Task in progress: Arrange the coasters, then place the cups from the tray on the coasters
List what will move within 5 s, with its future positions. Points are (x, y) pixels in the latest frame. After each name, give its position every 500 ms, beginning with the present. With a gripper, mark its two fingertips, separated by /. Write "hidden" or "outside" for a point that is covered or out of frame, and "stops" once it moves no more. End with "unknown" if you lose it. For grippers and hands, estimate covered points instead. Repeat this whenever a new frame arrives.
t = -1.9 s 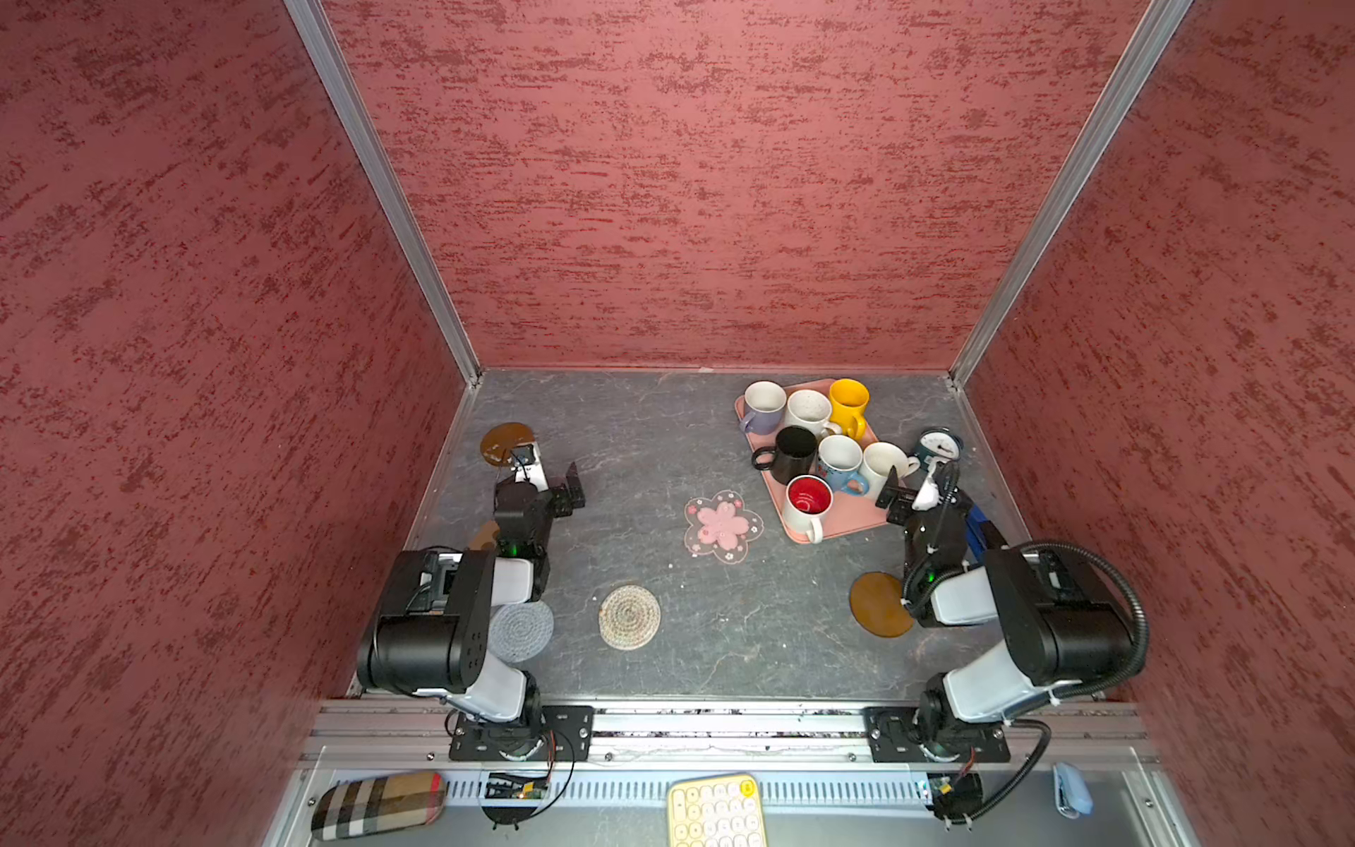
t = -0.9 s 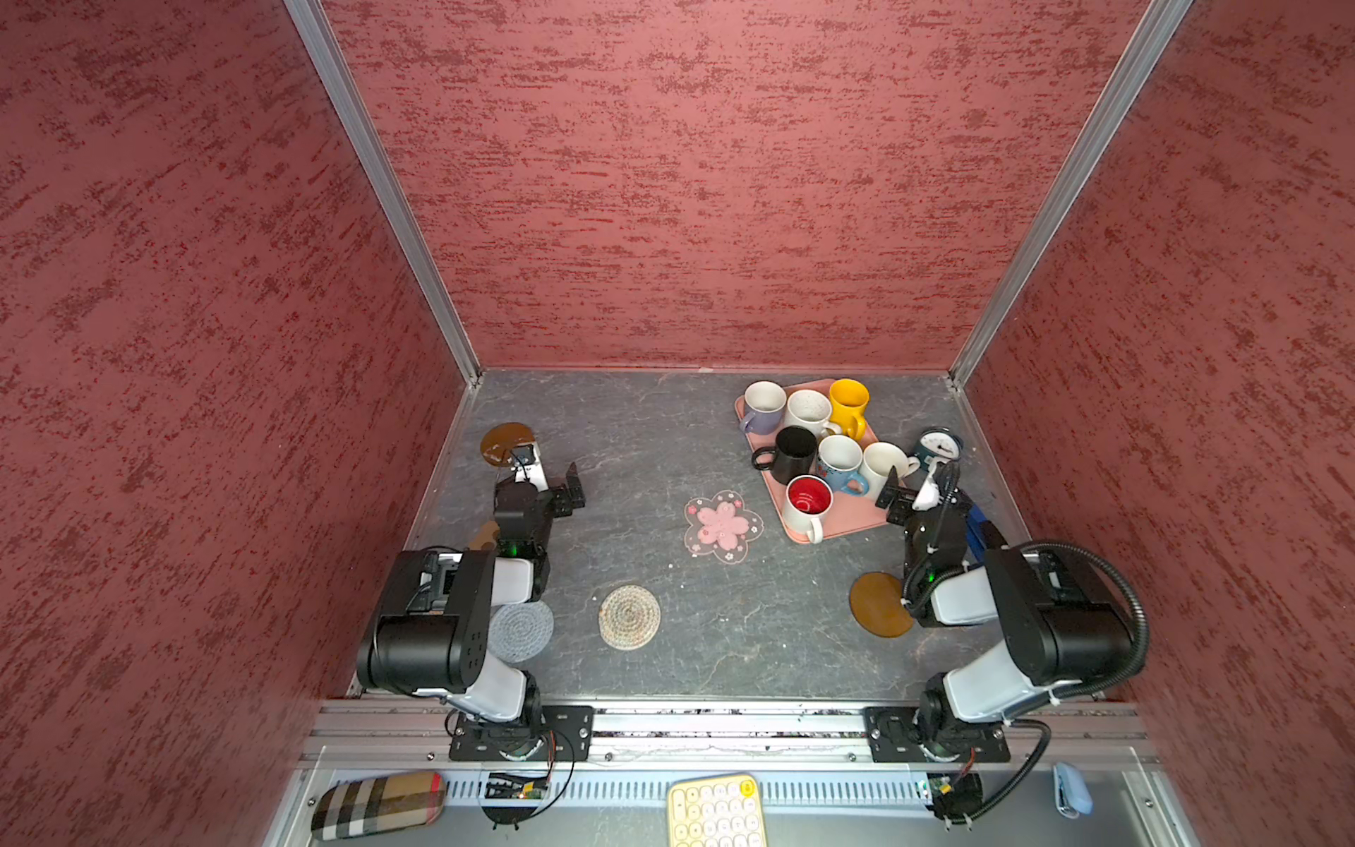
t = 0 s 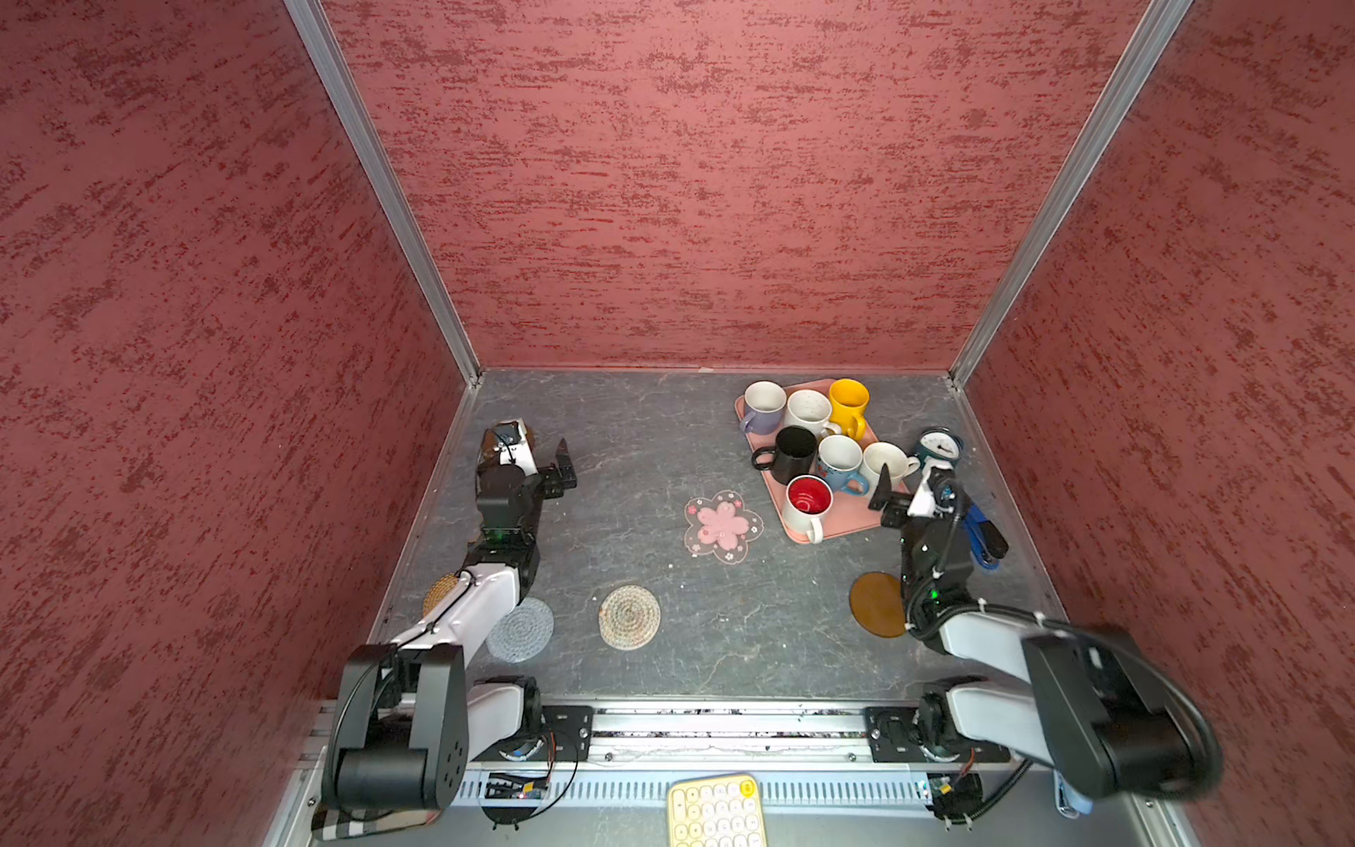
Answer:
pink flower coaster: (722, 525) (722, 525) (722, 525) (722, 525) (721, 524) (719, 522) (711, 508) (701, 480) (707, 474) stops
robot's left gripper: (510, 449)/(564, 442) (523, 427)/(581, 420) (551, 475)/(597, 465) (576, 535)/(613, 524) (593, 519)/(643, 507) (598, 509)/(648, 497) (597, 500)/(647, 489) (596, 524)/(644, 512) (587, 553)/(633, 540) (622, 554)/(664, 547) (691, 516)/(729, 514)
robot's right gripper: (888, 465)/(945, 475) (878, 411)/(937, 421) (775, 480)/(825, 473) (725, 526)/(756, 518) (708, 548)/(738, 551) (721, 553)/(750, 564) (705, 536)/(730, 550) (674, 506)/(697, 520) (670, 480)/(694, 492) (675, 458)/(702, 464) (769, 462)/(800, 469)

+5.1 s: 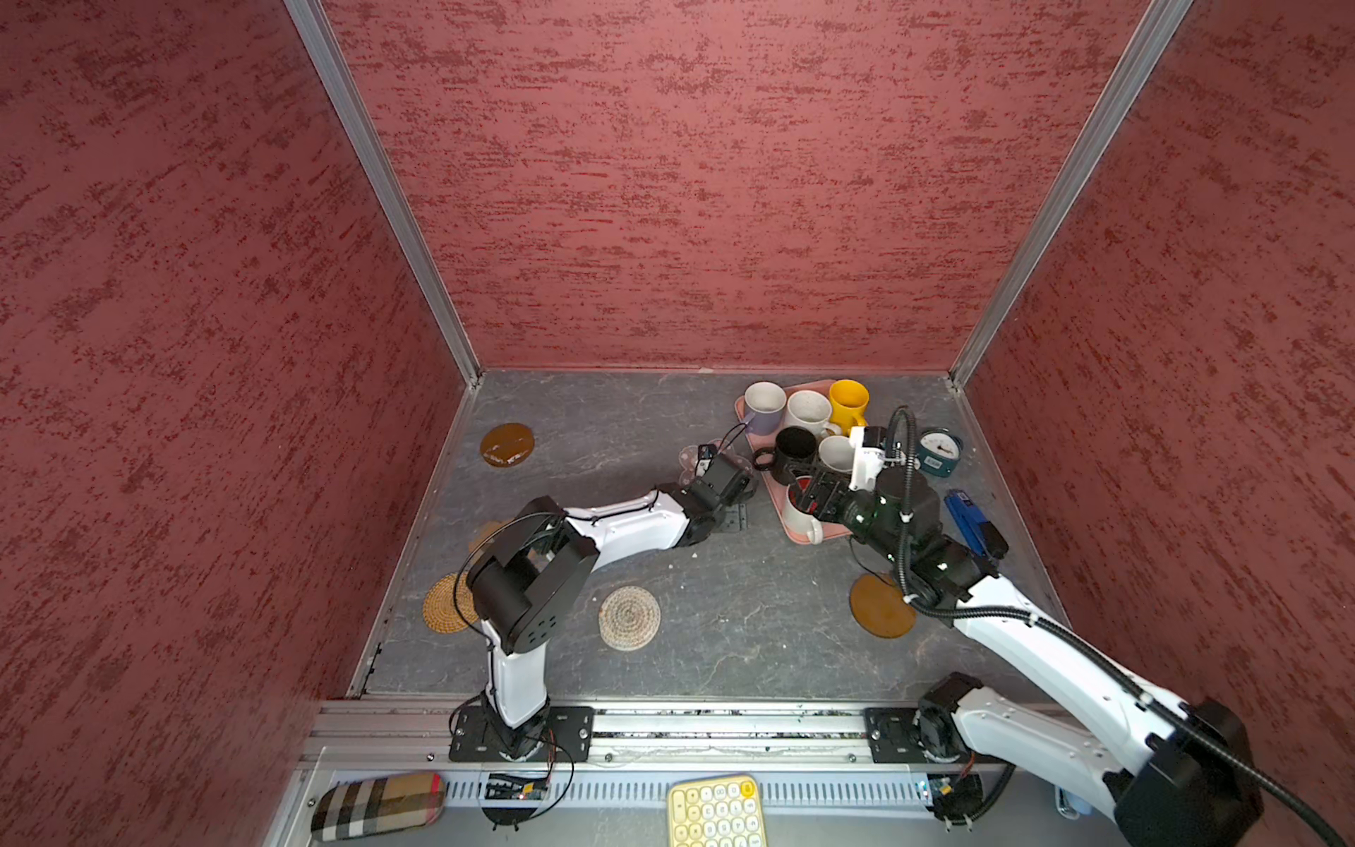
pink flower coaster: (709, 472) (709, 472) (708, 470) (704, 459) (697, 448) stops
cream woven round coaster: (629, 616) (629, 616) (629, 616) (629, 616) (629, 616) (629, 616) (629, 616) (629, 616) (630, 615) (642, 594) (673, 539)
robot's left gripper: (699, 509)/(737, 508) (704, 498)/(740, 499) (700, 495)/(735, 497) (686, 481)/(720, 480) (676, 475)/(712, 473) (636, 458)/(690, 452) (564, 513)/(619, 499) (543, 537)/(594, 515) (541, 534)/(590, 510) (542, 533)/(592, 509) (556, 521)/(603, 498)
robot's right gripper: (788, 465)/(820, 473) (832, 470)/(871, 482) (834, 474)/(874, 486) (834, 474)/(873, 486) (823, 476)/(862, 485) (758, 488)/(798, 484) (686, 566)/(710, 557) (646, 593)/(657, 588) (631, 614)/(638, 612) (651, 573)/(656, 572) (683, 518)/(688, 518)

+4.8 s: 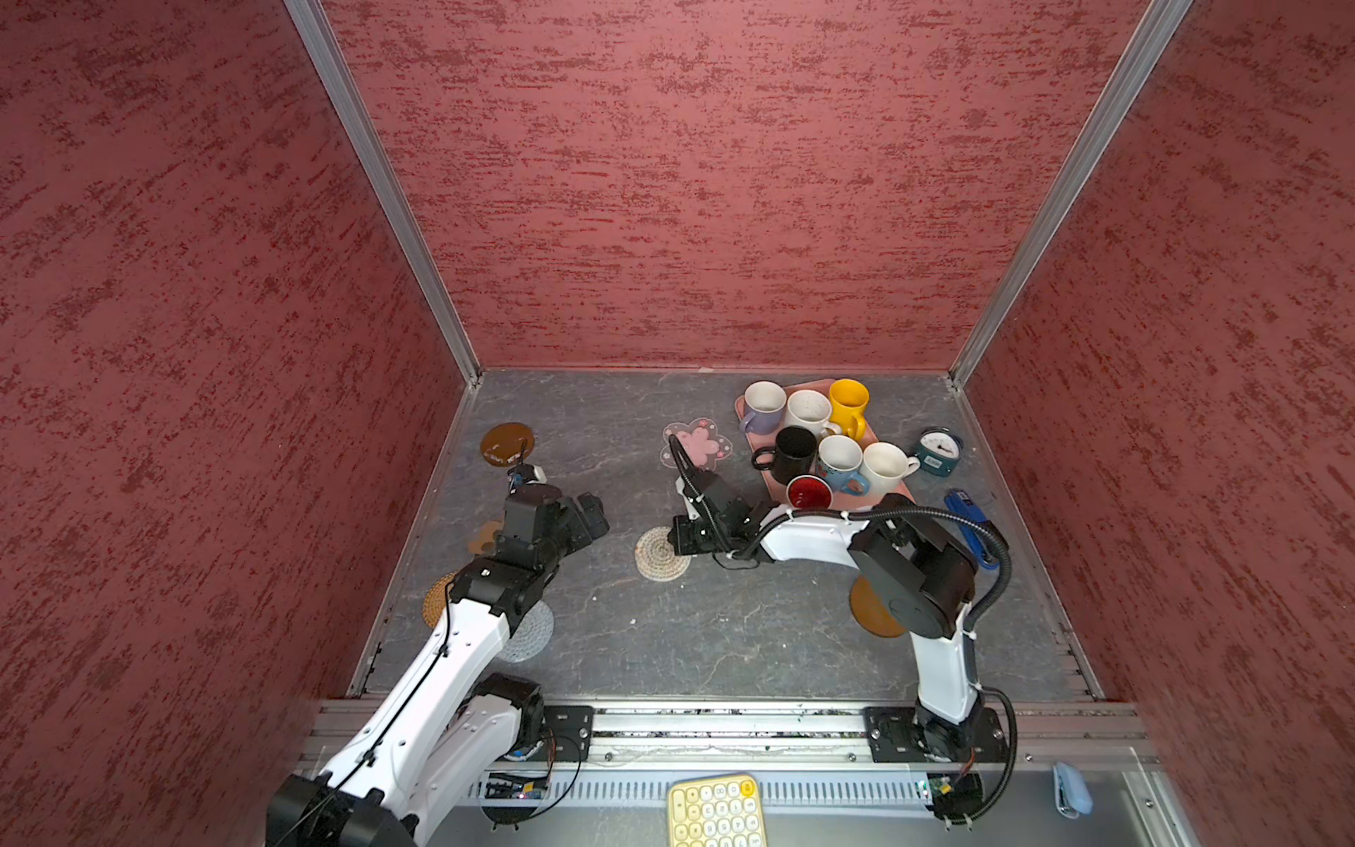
cream woven round coaster: (663, 555) (690, 514) (697, 502) stops
glossy dark brown round coaster: (506, 443) (506, 443) (506, 443) (506, 443) hidden hidden (506, 443) (507, 443) (508, 443) (512, 441) (534, 439)
robot's left gripper: (551, 526)/(599, 503) (560, 518)/(606, 495) (559, 517)/(604, 493) (559, 517)/(604, 493) (547, 500)/(593, 475) (523, 464)/(571, 437) (498, 459)/(533, 437) (479, 462)/(509, 444) (474, 450)/(502, 437) (484, 451)/(510, 442) (509, 443)/(535, 439)
robot's right gripper: (671, 535)/(676, 535) (702, 495)/(706, 495) (707, 482)/(710, 482) (707, 470)/(710, 471) (692, 447)/(722, 447) (714, 443)/(748, 437) (715, 441)/(744, 433) (702, 452)/(728, 440) stops

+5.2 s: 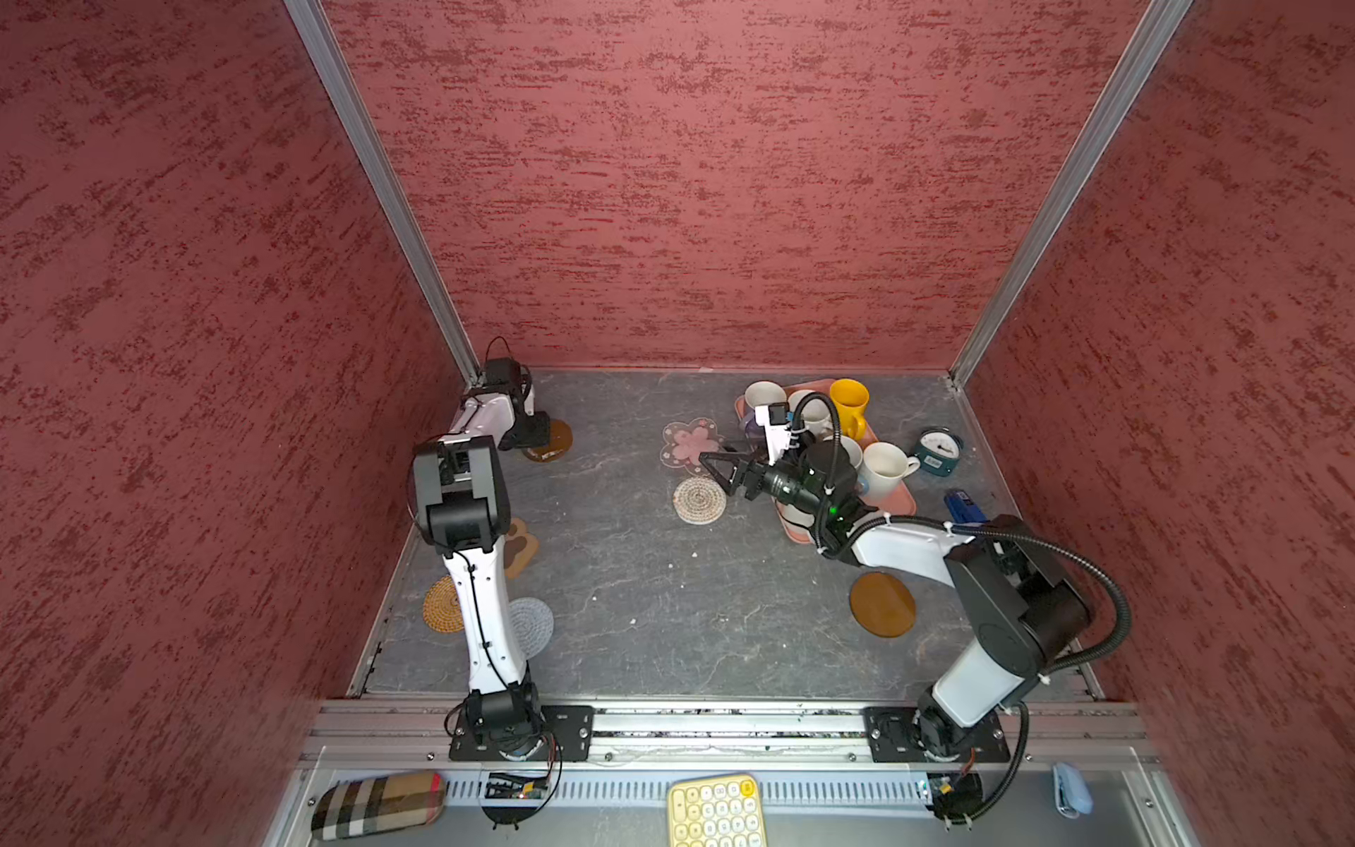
glossy dark brown round coaster: (546, 438) (548, 438) (548, 438) (551, 437) (572, 435) (606, 433) (622, 432) stops
robot's left gripper: (522, 441)/(547, 439) (555, 444)/(580, 445) (514, 454)/(549, 451) (526, 448)/(556, 445) (544, 445)/(570, 443) (583, 439)/(608, 442) (597, 442)/(624, 446) (568, 405)/(617, 399) (519, 489)/(570, 464) (507, 549)/(543, 517) (519, 546)/(547, 518)
robot's right gripper: (703, 453)/(725, 441) (712, 451)/(733, 438) (712, 454)/(734, 441) (708, 459)/(730, 447) (708, 459)/(730, 447) (709, 458)/(730, 446) (712, 455)/(735, 443) (721, 440)/(756, 439) (678, 473)/(719, 463) (671, 492)/(712, 482) (667, 502)/(706, 491)

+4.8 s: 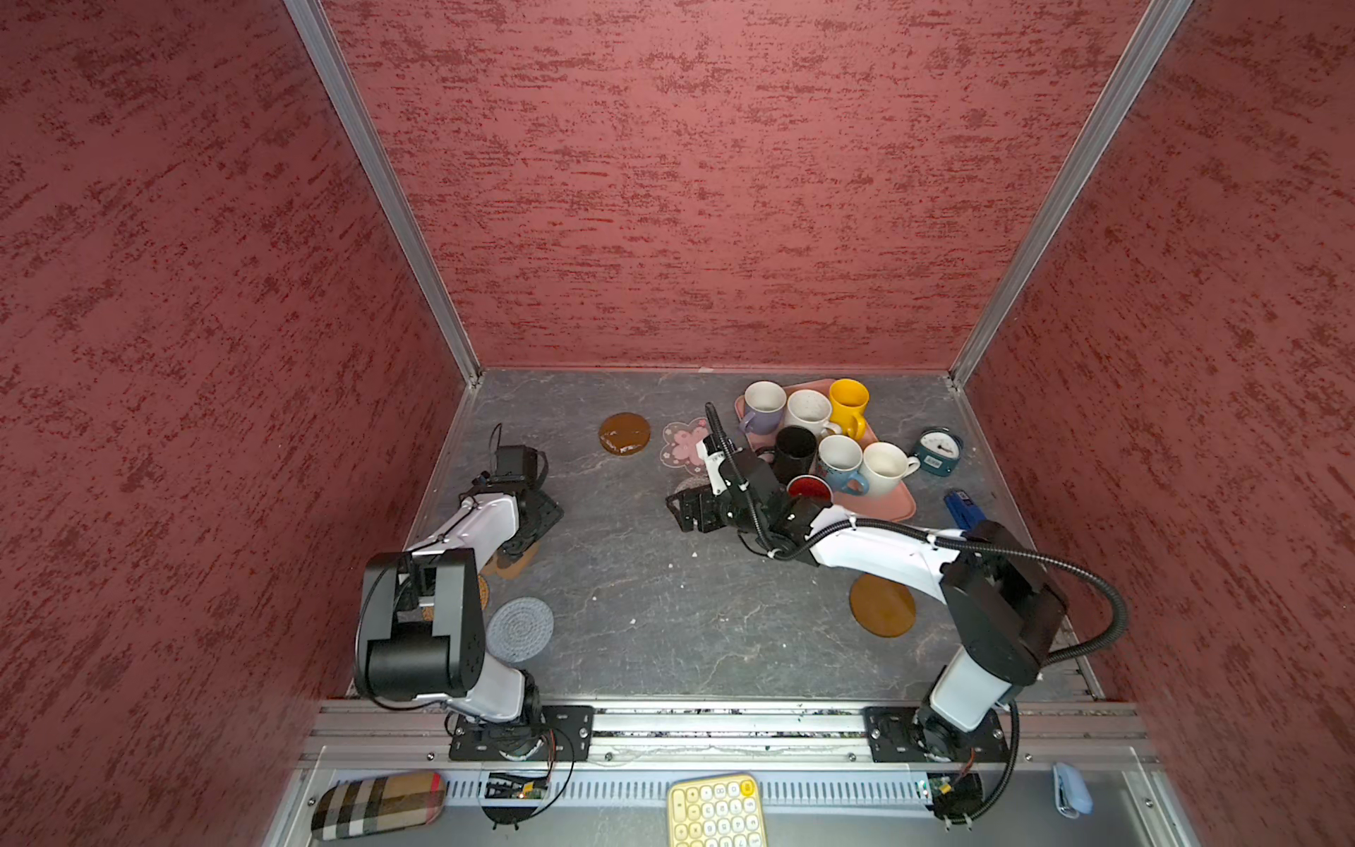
paw print cork coaster: (506, 546) (539, 532) (571, 518) (584, 512) (584, 512) (584, 512) (587, 510) (590, 507) (603, 496) (607, 487) (608, 485)
robot's left gripper: (518, 545)/(547, 518) (523, 545)/(551, 518) (582, 513)/(610, 492) (637, 495)/(665, 478) (618, 479)/(649, 461) (562, 519)/(591, 497) (556, 534)/(581, 512) (558, 521)/(582, 501) (580, 513)/(605, 495) (592, 506)/(619, 488) (565, 498)/(609, 470)
robot's right gripper: (669, 501)/(708, 490) (665, 501)/(704, 490) (674, 509)/(713, 496) (706, 495)/(744, 487) (712, 492)/(750, 485) (683, 492)/(719, 483) (661, 498)/(697, 489) (662, 499)/(698, 490) (665, 499)/(700, 490) (671, 497)/(707, 487) (676, 499)/(715, 489)

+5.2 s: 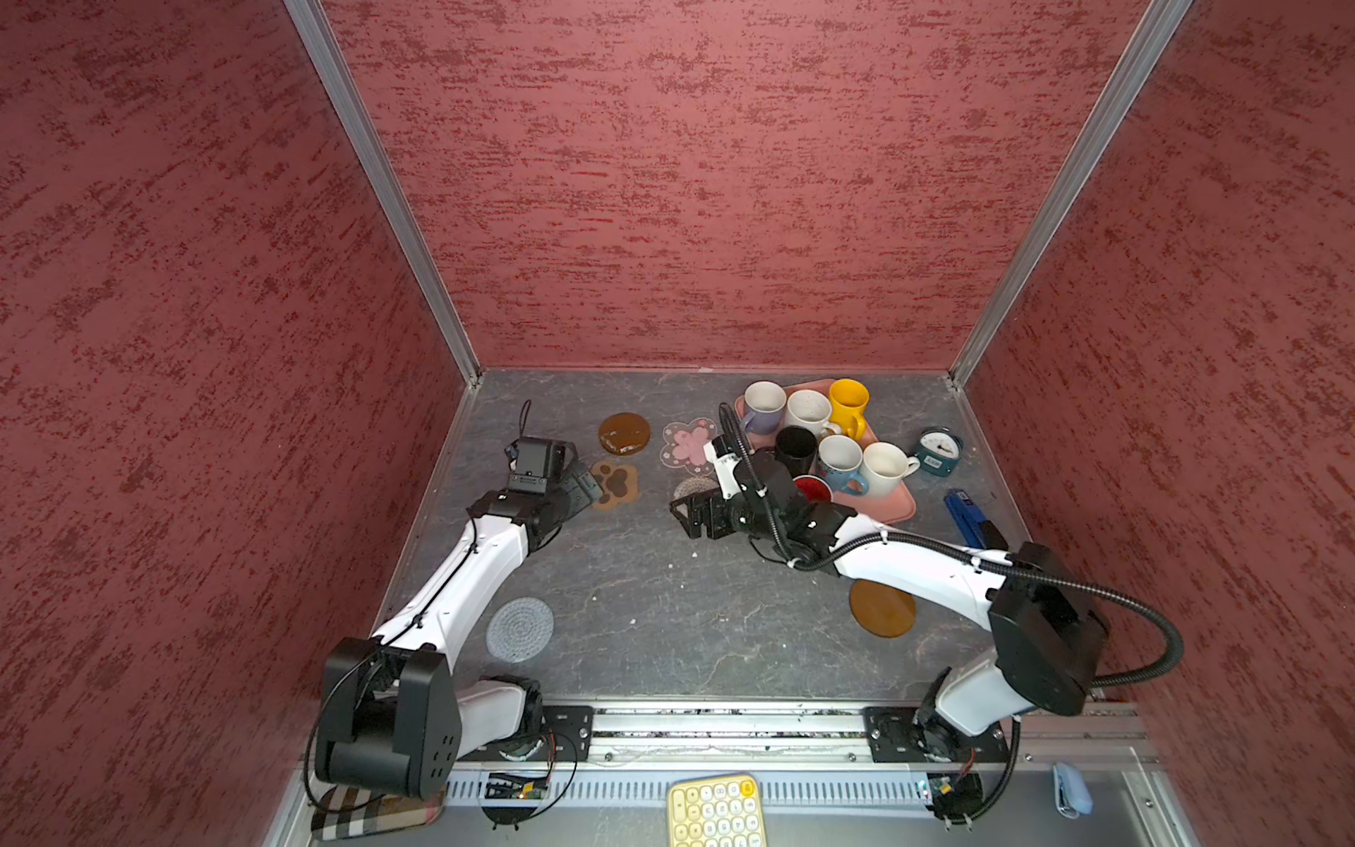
robot's left gripper: (546, 515)/(590, 483) (495, 575)/(531, 527) (461, 625)/(483, 567) (464, 610)/(481, 562) (480, 580)/(500, 537) (525, 552)/(550, 515) (573, 544)/(603, 513) (615, 534)/(648, 508) (632, 538)/(667, 513) (617, 516)/(659, 489) (617, 524)/(669, 508)
robot's right gripper: (671, 507)/(711, 495) (626, 518)/(667, 503) (607, 519)/(649, 504) (606, 525)/(648, 509) (606, 526)/(648, 509) (624, 534)/(665, 517) (661, 522)/(702, 511) (684, 518)/(725, 509) (689, 514)/(730, 506) (703, 502)/(746, 494) (764, 519)/(811, 519)

